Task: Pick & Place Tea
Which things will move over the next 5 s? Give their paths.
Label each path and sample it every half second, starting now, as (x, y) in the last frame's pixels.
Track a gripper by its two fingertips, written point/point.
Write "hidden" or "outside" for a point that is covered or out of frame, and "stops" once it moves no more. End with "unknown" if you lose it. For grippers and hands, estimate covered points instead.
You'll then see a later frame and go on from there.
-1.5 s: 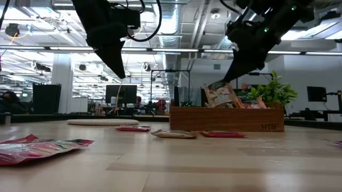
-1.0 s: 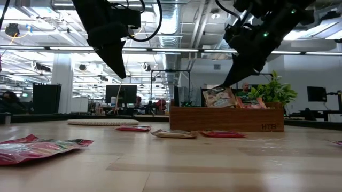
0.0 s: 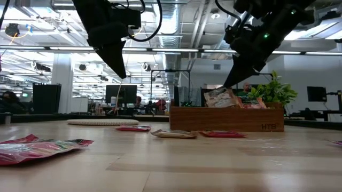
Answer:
beige tea packet: (222, 101) (222, 105) (221, 110) stops
beige tea packet: (174, 134) (174, 134) (174, 134) (174, 134) (174, 134) (174, 134) (174, 133) (174, 132) (171, 131) (173, 118) (188, 84)
robot's left gripper: (123, 75)/(125, 77) (123, 75)/(125, 77) (125, 76)/(127, 77) (160, 66)/(160, 59) (163, 102)/(164, 95) (164, 116)/(167, 114) (166, 120)/(169, 119) (162, 132)/(164, 133) (156, 135)/(156, 135) (145, 126)/(145, 126) (161, 70)/(161, 70)
robot's right gripper: (225, 86)/(225, 86) (222, 84)/(224, 86) (232, 82)/(232, 83) (238, 46)/(238, 46) (247, 4)/(247, 4) (251, 7)/(251, 7) (251, 6)/(251, 6) (250, 5)/(250, 5) (250, 3)/(249, 4) (250, 3)/(250, 3) (247, 9)/(247, 9)

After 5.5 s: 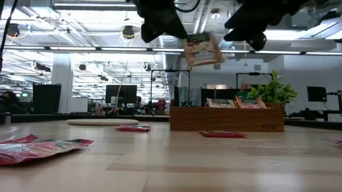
beige tea packet: (203, 50) (209, 31) (204, 46) (204, 45) (206, 44) (208, 44) (208, 44) (208, 49) (217, 71) (222, 91) (220, 102)
robot's left gripper: (186, 36)/(186, 36) (192, 28)/(192, 28) (187, 34)/(187, 34) (188, 33)/(188, 33) (191, 30)/(191, 30) (191, 30)/(191, 30) (191, 31)/(191, 31) (189, 34)/(192, 29) (147, 54)/(149, 53) (136, 72)/(138, 74) (133, 76)/(135, 78)
robot's right gripper: (226, 28)/(224, 39) (217, 21)/(215, 36) (219, 14)/(216, 30) (215, 22)/(214, 36) (212, 26)/(211, 39) (211, 31)/(211, 32) (211, 30)/(211, 30) (210, 32)/(210, 32) (221, 60)/(221, 60) (225, 77)/(225, 77) (223, 90)/(223, 90)

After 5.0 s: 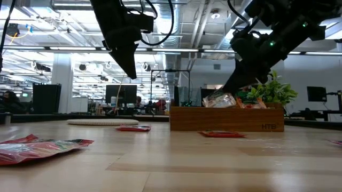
beige tea packet: (220, 102) (220, 102) (220, 103) (221, 104) (221, 105) (221, 106) (220, 108) stops
robot's left gripper: (133, 76)/(135, 78) (135, 76)/(137, 77) (136, 75)/(138, 77) (136, 75)/(139, 77) (138, 75)/(140, 76) (143, 72)/(146, 73) (144, 72)/(146, 73) (144, 72)/(147, 73) (145, 72)/(148, 73) (145, 72)/(148, 73) (148, 71)/(150, 72)
robot's right gripper: (223, 90)/(223, 90) (222, 90)/(222, 90) (222, 91)/(222, 91) (222, 91)/(222, 91) (227, 81)/(228, 81) (223, 92)/(223, 92) (227, 105)/(227, 105) (231, 107)/(231, 107) (222, 96)/(222, 96) (222, 111)/(222, 111) (219, 84)/(219, 84)

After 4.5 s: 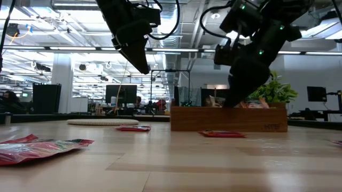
robot's left gripper: (145, 72)/(148, 73) (148, 71)/(150, 72) (148, 71)/(151, 72) (149, 71)/(151, 72) (146, 72)/(148, 73) (116, 101)/(116, 104) (123, 99)/(123, 100) (131, 90)/(133, 88) (134, 87)/(136, 84) (134, 87)/(136, 84) (136, 86)/(138, 83)
robot's right gripper: (222, 111)/(222, 111) (219, 84)/(219, 84) (219, 90)/(219, 90) (213, 90)/(213, 90) (232, 43)/(232, 43) outside outside outside outside outside outside

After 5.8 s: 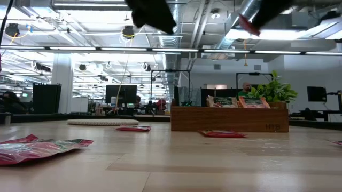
red tea packet: (248, 25) (221, 23) (209, 17) (202, 12) (199, 12) (196, 14) (190, 20) (189, 39) (194, 62) (191, 76) (188, 90)
robot's left gripper: (173, 33)/(175, 26) outside outside (196, 2)/outside (194, 8)/outside (194, 17)/(200, 9) (196, 14)/(196, 14) (196, 28)/(196, 28) (199, 49)/(199, 49) (187, 59)/(187, 59) (189, 78)/(189, 78)
robot's right gripper: (254, 33)/(254, 33) (220, 27)/(220, 27) (207, 15)/(207, 15) (203, 15)/(203, 15) (202, 13)/(202, 13) (201, 13)/(201, 13) (202, 14)/(202, 14) (236, 35)/(236, 35) (286, 18)/(286, 18) (292, 9)/(292, 9) (285, 13)/(285, 13)

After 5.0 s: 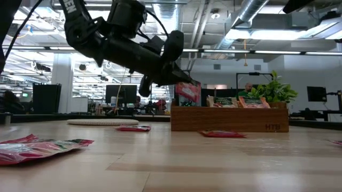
red tea packet: (188, 90) (188, 90) (189, 94) (191, 100) (191, 99) (188, 108) stops
red tea packet: (133, 129) (133, 129) (133, 129) (133, 129) (133, 129) (133, 129) (133, 129) (133, 129) (133, 129) (139, 128) (145, 127)
robot's left gripper: (189, 78)/(189, 78) (189, 81)/(189, 81) (190, 80)/(190, 80) (194, 87)/(194, 87) (193, 88)/(193, 88) (190, 92)/(195, 87) (181, 67)/(186, 63) (133, 99)/(135, 98) (140, 116)/(140, 118) (136, 122)/(135, 125) (135, 133)/(135, 135)

